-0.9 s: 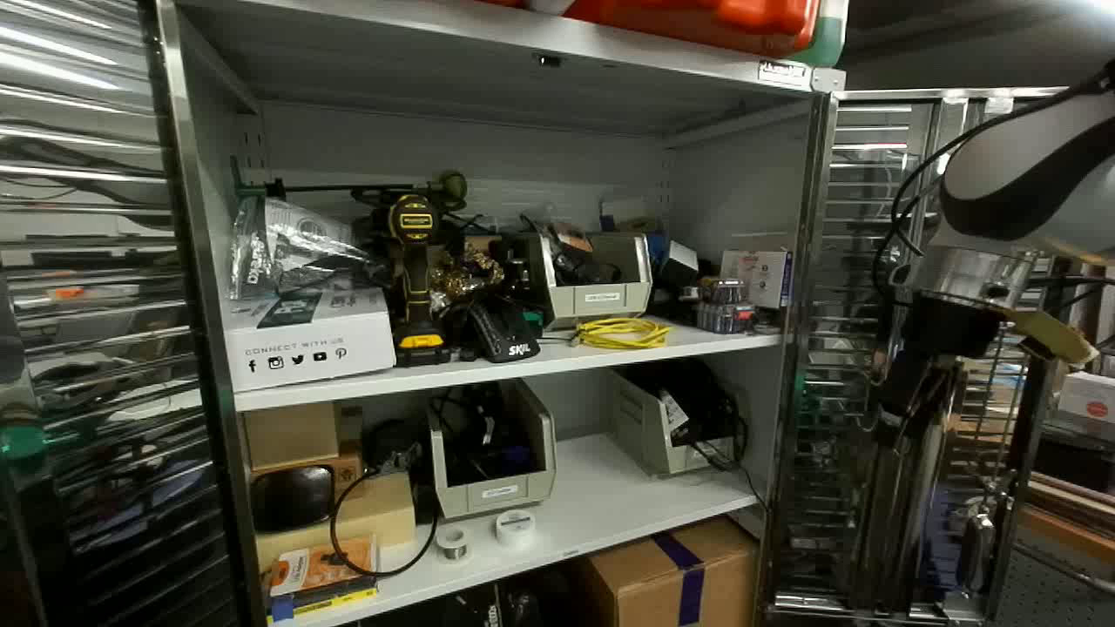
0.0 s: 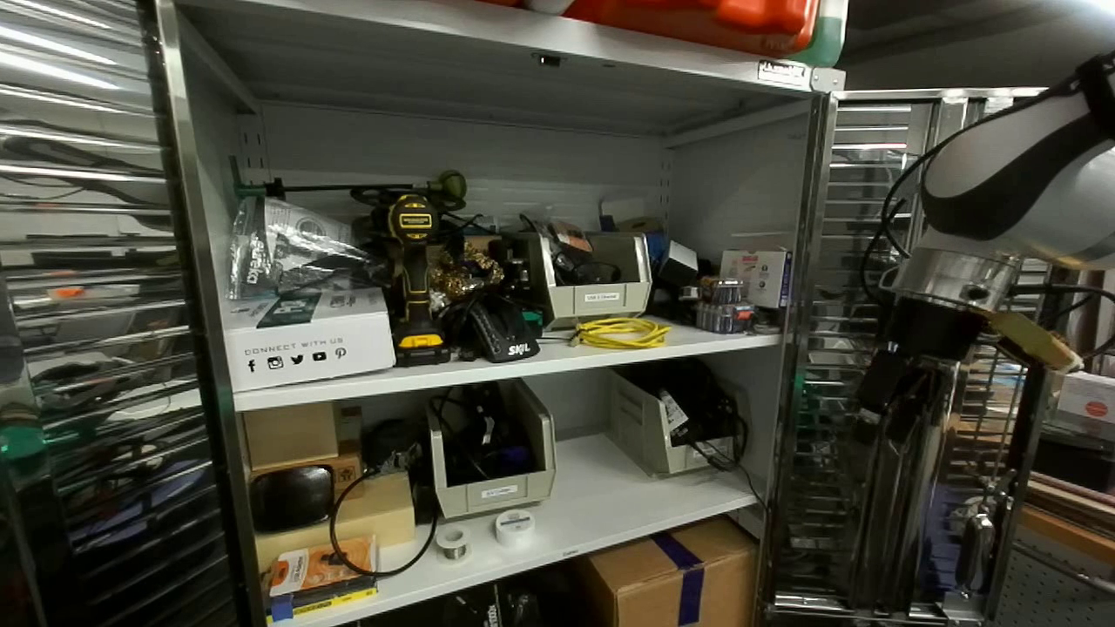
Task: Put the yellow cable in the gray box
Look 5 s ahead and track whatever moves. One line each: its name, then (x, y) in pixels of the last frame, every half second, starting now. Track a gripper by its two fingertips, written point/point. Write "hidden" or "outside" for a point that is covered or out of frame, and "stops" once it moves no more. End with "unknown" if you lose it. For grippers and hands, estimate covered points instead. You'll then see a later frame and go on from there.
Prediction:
coiled yellow cable: (620, 333) (620, 333) (620, 333) (620, 333) (622, 333) (634, 333) (639, 340) (642, 340) (650, 338) (673, 273) (653, 220)
gripper: (894, 442)/(865, 445) (821, 405)/(776, 403) (754, 342)/(705, 335) (705, 326)/(656, 319) (692, 340)/(645, 336) (687, 341)/(661, 342) (681, 342)/(676, 342) (681, 341)/(677, 341) (691, 332)/(687, 331) (711, 255)/(707, 254) (701, 189)/(697, 188)

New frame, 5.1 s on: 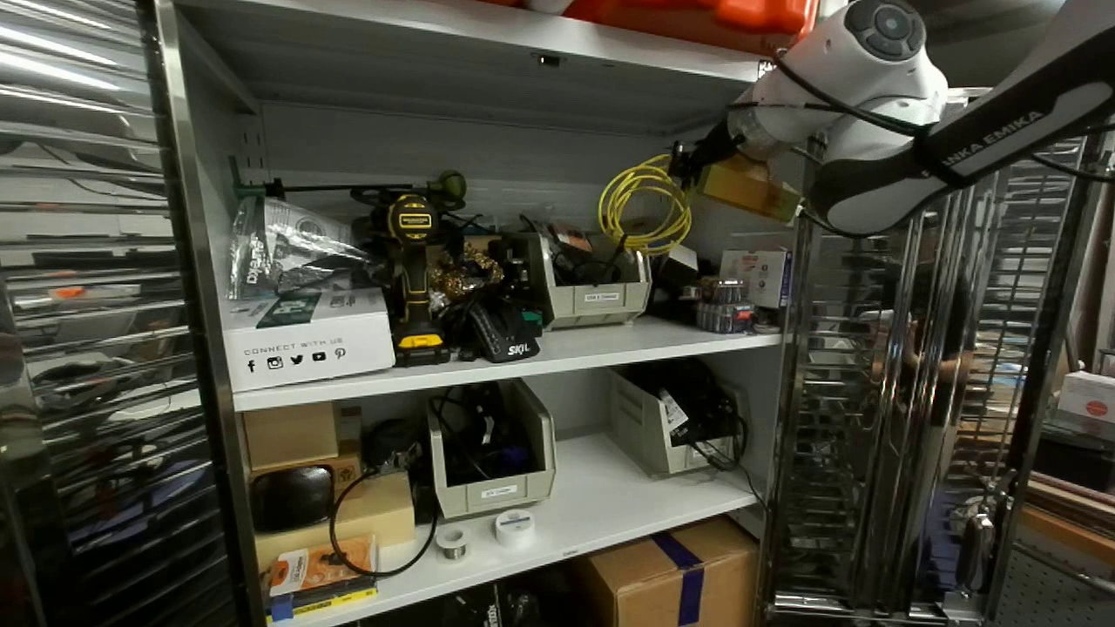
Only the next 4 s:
coiled yellow cable: (645, 207) (583, 228) (570, 225) (580, 225) (585, 238) (584, 254) stops
gripper: (682, 188)/(678, 187) (615, 203)/(612, 203) (607, 194)/(604, 194) (624, 188)/(621, 188) (631, 212)/(616, 211) (628, 230)/(588, 227) (643, 262)/(596, 260) (655, 334)/(604, 336) (740, 334)/(687, 335)

